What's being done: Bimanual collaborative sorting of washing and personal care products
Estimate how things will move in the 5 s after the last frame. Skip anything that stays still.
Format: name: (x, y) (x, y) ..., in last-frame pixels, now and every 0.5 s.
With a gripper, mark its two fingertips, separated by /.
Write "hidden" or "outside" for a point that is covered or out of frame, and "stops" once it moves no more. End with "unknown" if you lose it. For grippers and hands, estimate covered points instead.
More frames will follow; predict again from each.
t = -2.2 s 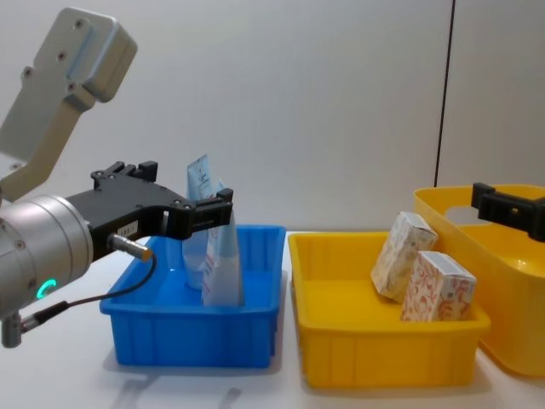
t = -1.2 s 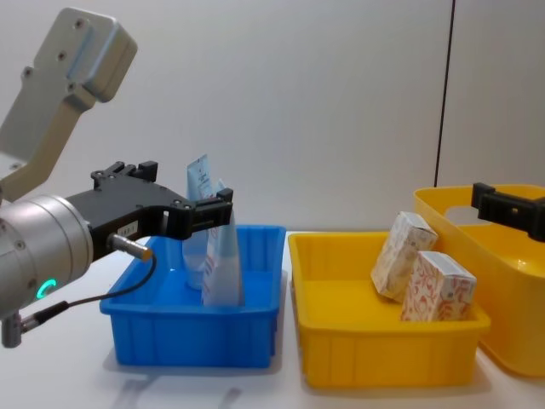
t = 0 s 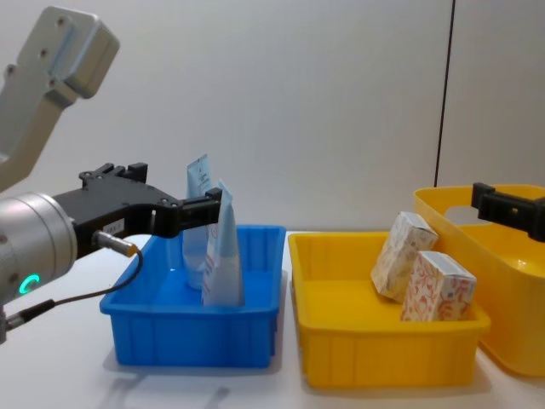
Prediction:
light blue and white tube: (222, 252) (222, 252) (222, 252) (222, 252) (222, 252) (222, 252) (221, 252) (219, 252) (217, 251) (217, 225) (225, 176)
left gripper: (140, 174)/(215, 204) (161, 193)/(234, 221) (183, 212)/(252, 239) (196, 229)/(262, 254) (198, 238)/(263, 259) (188, 242)/(250, 259) (187, 246)/(249, 261) (198, 248)/(245, 259) (206, 251)/(237, 256) (207, 220)/(236, 224) (217, 172)/(245, 172)

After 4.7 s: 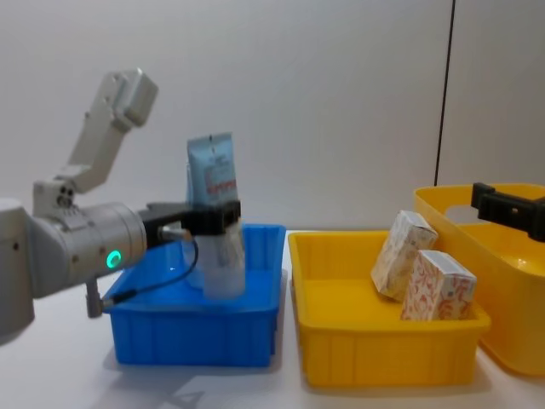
light blue and white tube: (217, 215) (230, 150) (274, 139) (317, 157) (335, 166) (340, 168) stops
left gripper: (208, 208)/(236, 211) (224, 147)/(250, 146) (274, 136)/(299, 133) (322, 153)/(344, 151) (341, 161)/(363, 160) (347, 163)/(368, 162) stops
right gripper: (479, 197)/(543, 181) (479, 197)/(543, 181) (479, 197)/(543, 181) (477, 195)/(543, 181) (469, 193)/(541, 181) (443, 213)/(511, 196) (403, 226)/(467, 200) (358, 233)/(420, 202) (323, 245)/(385, 211) (313, 248)/(367, 220) (310, 245)/(357, 224)

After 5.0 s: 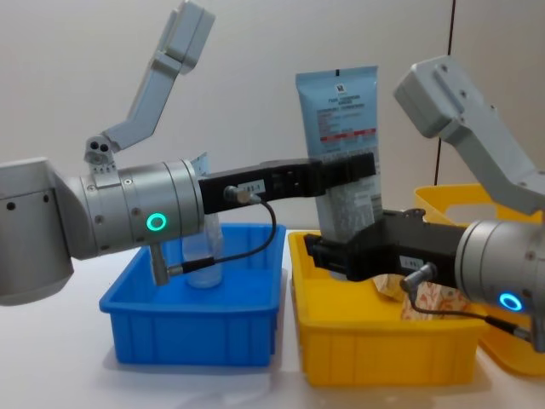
light blue and white tube: (342, 171) (344, 177) (388, 162) (458, 129) (527, 96) (542, 116) (542, 137) (543, 153) (539, 214) hidden hidden
left gripper: (348, 164)/(370, 164) (339, 164)/(381, 163) (332, 163)/(387, 164) stops
right gripper: (310, 245)/(357, 224) (307, 250)/(353, 229) (349, 231)/(394, 212) (426, 190)/(463, 175) (502, 149)/(531, 138) (520, 165)/(543, 155) (522, 195)/(543, 183) (526, 191)/(543, 179) (522, 190)/(543, 177) (516, 172)/(543, 160) (508, 142)/(543, 134)

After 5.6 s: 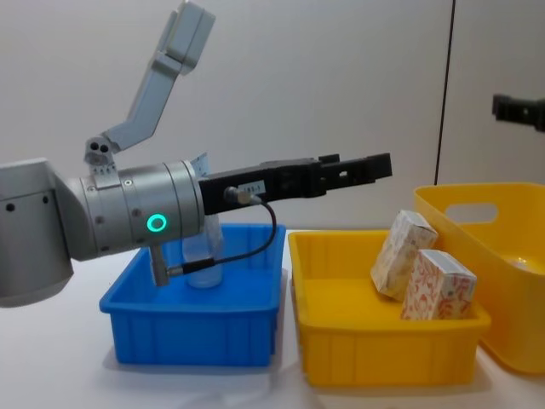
left gripper: (331, 164)/(386, 165) (299, 181)/(357, 190) (263, 192)/(323, 208) (221, 192)/(288, 214) (179, 184)/(251, 212) (151, 173)/(228, 205) stops
right gripper: (498, 107)/(543, 102) (493, 112)/(543, 106) (486, 143)/(543, 132) (481, 179)/(543, 165) (478, 197)/(543, 181) (479, 199)/(543, 183) (485, 215)/(543, 200) (487, 261)/(543, 248) (463, 282)/(541, 274) (434, 292)/(510, 287) (428, 289)/(505, 285)

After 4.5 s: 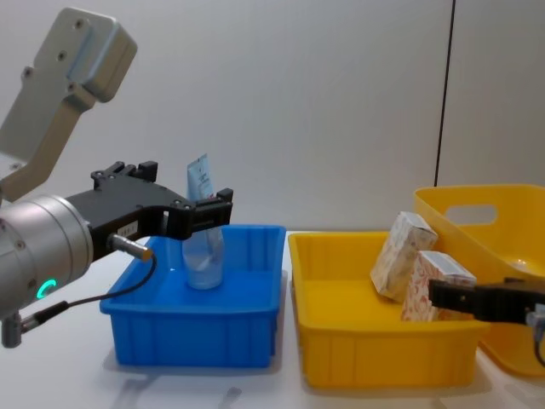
tissue pack with orange floral pattern: (436, 298) (435, 298) (435, 298) (434, 297) (430, 298) (419, 296) (420, 263) (433, 188) (459, 121) (526, 102) (543, 147)
right gripper: (434, 292)/(510, 287) (428, 289)/(505, 285) (422, 285)/(500, 284) (416, 282)/(495, 282) (399, 284)/(469, 284) (400, 283)/(449, 284) (411, 250)/(450, 251) (427, 173)/(465, 174) (455, 103)/(490, 104) (524, 80)/(543, 82) (543, 119)/(543, 121)

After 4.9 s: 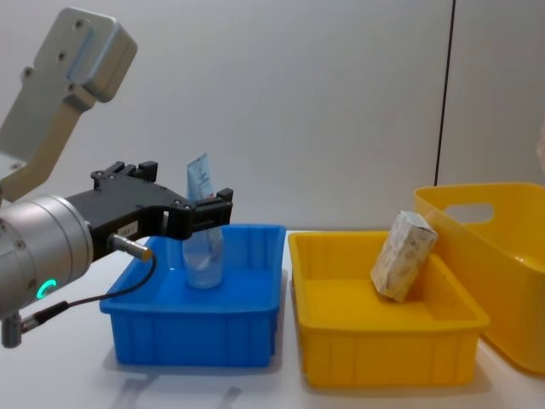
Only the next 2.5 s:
tissue pack with orange floral pattern: (543, 147) hidden (539, 254) (535, 266) stops
right gripper: (543, 119)/(543, 121) outside (543, 191)/(543, 191) (535, 191)/(543, 191) (533, 158)/(543, 159) (536, 106)/(543, 108)

